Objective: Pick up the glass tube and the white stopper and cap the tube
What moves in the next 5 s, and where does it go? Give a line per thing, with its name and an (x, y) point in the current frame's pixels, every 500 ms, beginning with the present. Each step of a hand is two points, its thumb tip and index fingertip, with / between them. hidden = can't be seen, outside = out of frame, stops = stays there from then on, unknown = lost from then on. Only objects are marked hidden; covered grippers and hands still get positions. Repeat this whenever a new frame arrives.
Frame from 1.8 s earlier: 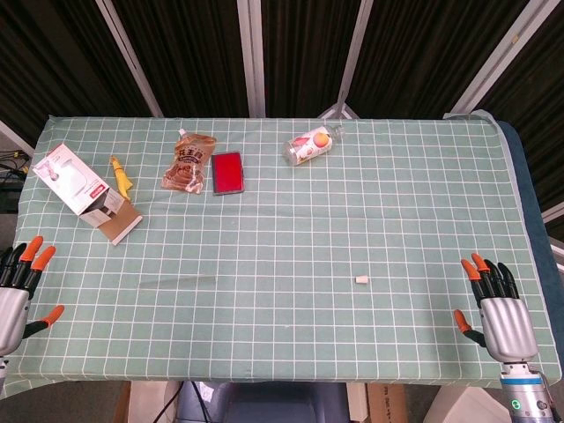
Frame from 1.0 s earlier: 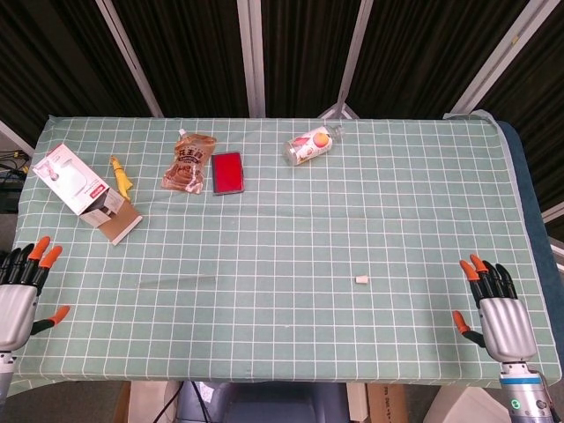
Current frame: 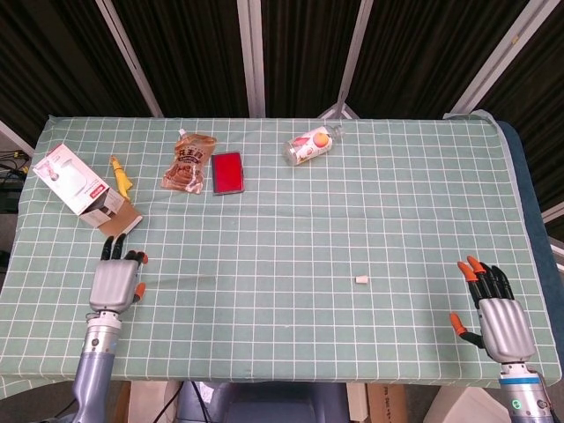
clear glass tube: (178, 282) (178, 282) (178, 282) (180, 280) (185, 274) (196, 258) (204, 241) (204, 230) stops
left robot hand: (143, 284)/(146, 260) (156, 289)/(158, 270) (163, 290)/(166, 275) (166, 286)/(169, 273) (171, 277)/(176, 266) (180, 260)/(187, 249) (187, 243)/(193, 233) (186, 234)/(192, 224) stops
right robot hand: (452, 314)/(458, 263) (450, 314)/(458, 262) (450, 313)/(458, 262) (451, 313)/(459, 262) (452, 313)/(460, 262) (443, 309)/(448, 263) (411, 297)/(410, 265) (373, 284)/(372, 268) (365, 284)/(364, 271) stops

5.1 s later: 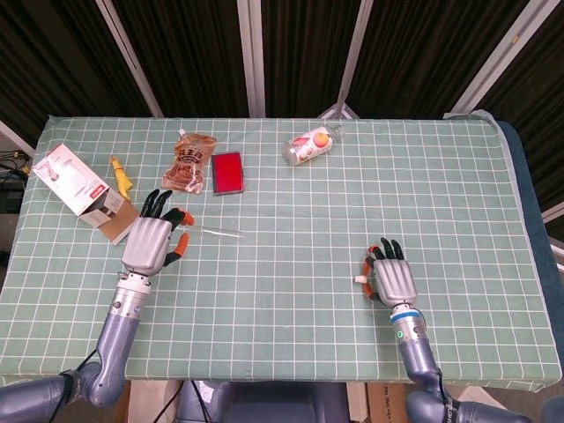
clear glass tube: (204, 230) (220, 231) (249, 233) (252, 233) (250, 231) (255, 234) (260, 237) (262, 237) stops
white stopper: (360, 279) (368, 252) (349, 215) (320, 215) (313, 220) (306, 224) (302, 226) (301, 228) (301, 229) stops
left robot hand: (186, 234)/(192, 224) (205, 236)/(211, 226) (235, 241)/(239, 231) (237, 242)/(241, 233) (234, 242)/(237, 232) (239, 244)/(242, 234) (243, 246)/(246, 237) (246, 247)/(249, 237) (250, 249)/(252, 239) stops
right robot hand: (366, 283)/(365, 274) (372, 256)/(371, 247) (356, 219)/(353, 209) (326, 219)/(319, 208) (319, 224)/(310, 213) (312, 227)/(304, 216) (308, 230)/(300, 217) (308, 231)/(300, 218) (307, 232)/(299, 220) (304, 234)/(297, 221) (304, 236)/(292, 216)

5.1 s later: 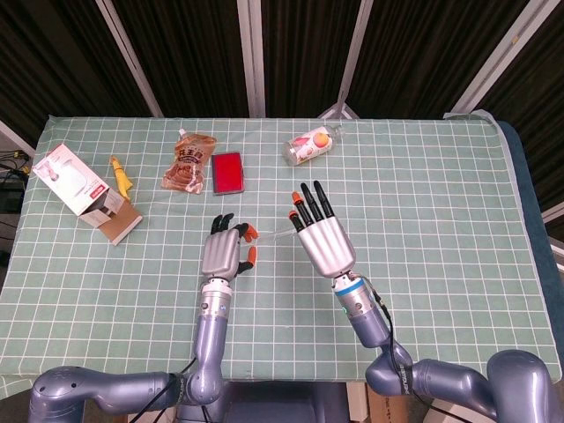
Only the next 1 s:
clear glass tube: (265, 239) (260, 239) (248, 264)
white stopper: (298, 231) (298, 233) (286, 266)
left robot hand: (254, 247)/(256, 237) (246, 247)/(249, 237) (233, 266)/(236, 256)
right robot hand: (304, 236)/(291, 215) (318, 236)/(300, 193) (336, 225)/(322, 180)

